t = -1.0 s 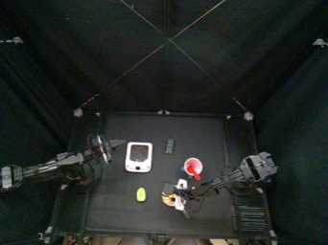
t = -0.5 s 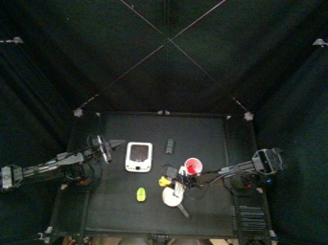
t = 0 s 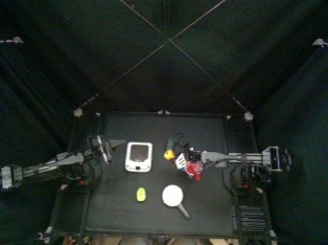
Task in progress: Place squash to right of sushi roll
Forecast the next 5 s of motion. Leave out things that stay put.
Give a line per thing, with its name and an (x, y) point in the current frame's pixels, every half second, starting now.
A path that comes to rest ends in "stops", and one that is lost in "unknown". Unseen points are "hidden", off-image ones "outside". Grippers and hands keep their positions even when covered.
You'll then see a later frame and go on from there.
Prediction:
yellow-orange toy squash: (169, 155) (183, 137) hidden hidden hidden (188, 155) (188, 154) (189, 154) (190, 154) (189, 152) (189, 147)
robot's right gripper: (173, 159) (185, 141) (189, 142) (186, 148) (186, 147) (186, 149) (189, 148) (187, 151) (187, 151) (188, 147) (188, 141)

